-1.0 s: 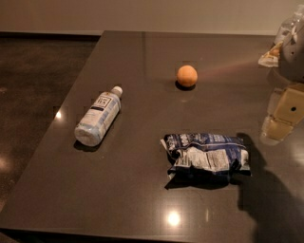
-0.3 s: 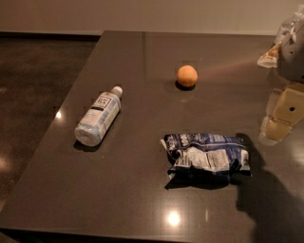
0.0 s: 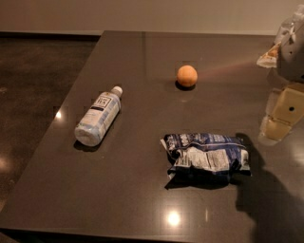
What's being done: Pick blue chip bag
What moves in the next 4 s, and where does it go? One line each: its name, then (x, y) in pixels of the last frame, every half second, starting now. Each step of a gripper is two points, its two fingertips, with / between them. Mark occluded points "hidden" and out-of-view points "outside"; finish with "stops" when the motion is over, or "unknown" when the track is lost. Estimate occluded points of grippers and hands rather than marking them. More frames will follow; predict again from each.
blue chip bag: (206, 156) (206, 156) (206, 156) (206, 156) (206, 156) (206, 155) (206, 152) (205, 145) (208, 130)
robot gripper: (266, 141)/(259, 63) (257, 155)/(249, 79) (244, 172)/(234, 96) (234, 181)/(224, 106) (226, 185)/(218, 112) (218, 175)/(213, 119) (212, 160)/(211, 131) (212, 146)/(212, 127) (213, 128)/(216, 112)

